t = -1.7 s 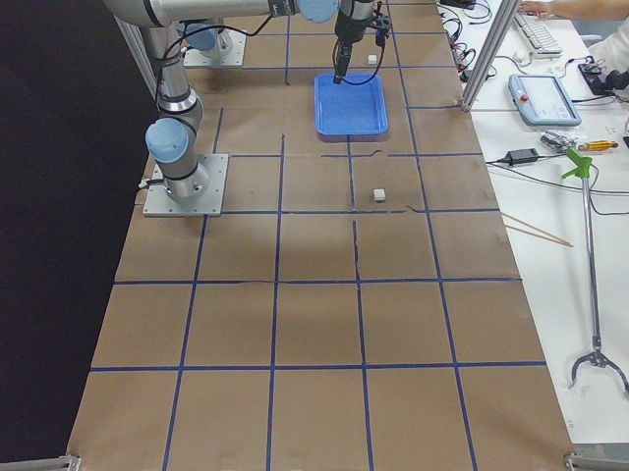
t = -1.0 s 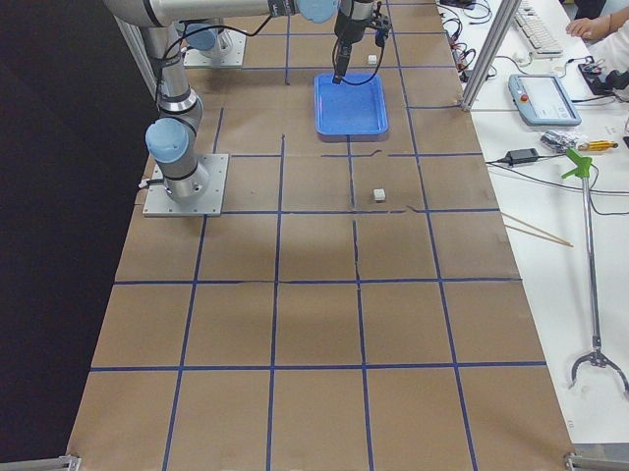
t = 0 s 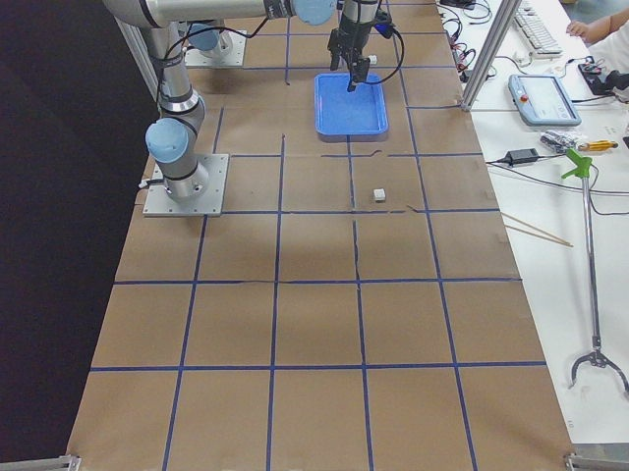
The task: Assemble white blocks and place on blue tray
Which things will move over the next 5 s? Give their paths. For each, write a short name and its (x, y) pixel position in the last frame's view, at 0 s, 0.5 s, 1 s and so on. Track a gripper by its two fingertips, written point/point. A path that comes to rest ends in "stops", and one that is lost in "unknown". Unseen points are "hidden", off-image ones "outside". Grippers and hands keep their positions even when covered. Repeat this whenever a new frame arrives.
white block: (372, 60) hidden hidden hidden hidden (369, 52) (361, 66) (352, 83) (343, 96) stops
left gripper: outside outside outside (371, 60)/(373, 53) (369, 58)/(372, 52) (367, 55)/(371, 50) (358, 66)/(365, 63) (347, 82)/(356, 81) (338, 95)/(348, 95) (335, 95)/(351, 95) (333, 93)/(355, 93)
right gripper: (350, 90)/(333, 70) (370, 112)/(341, 98) (385, 138)/(352, 132) (394, 161)/(360, 161) (392, 174)/(362, 174) (391, 187)/(363, 186) (388, 194)/(368, 194) (385, 195)/(372, 195) (383, 195)/(373, 195) (384, 191)/(374, 191) (382, 182)/(372, 182)

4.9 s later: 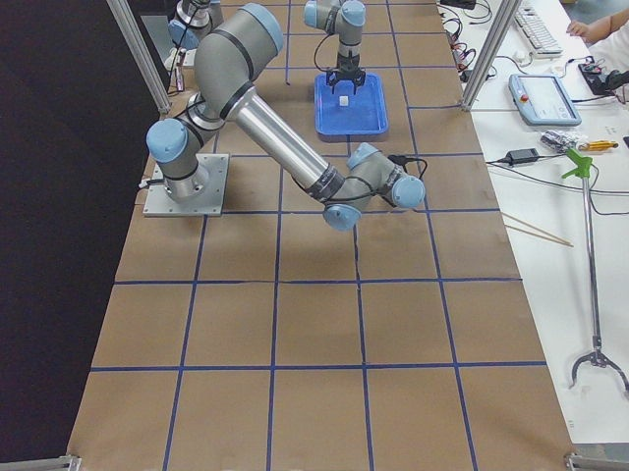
right gripper: (384, 187)/(374, 187) (374, 164)/(365, 163) (364, 141)/(356, 139) (354, 118)/(346, 115) (349, 114)/(343, 110) (344, 111)/(339, 105) stops

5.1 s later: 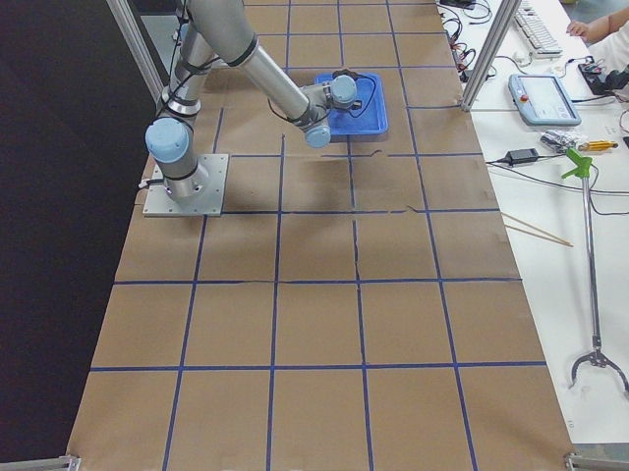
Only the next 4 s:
right gripper: (344, 109)/(339, 103) (344, 109)/(339, 103) (344, 109)/(339, 103) (344, 109)/(339, 103) (353, 109)/(340, 101) (362, 110)/(342, 100) (369, 109)/(346, 95) (367, 102)/(349, 84) (348, 81)/(347, 64)

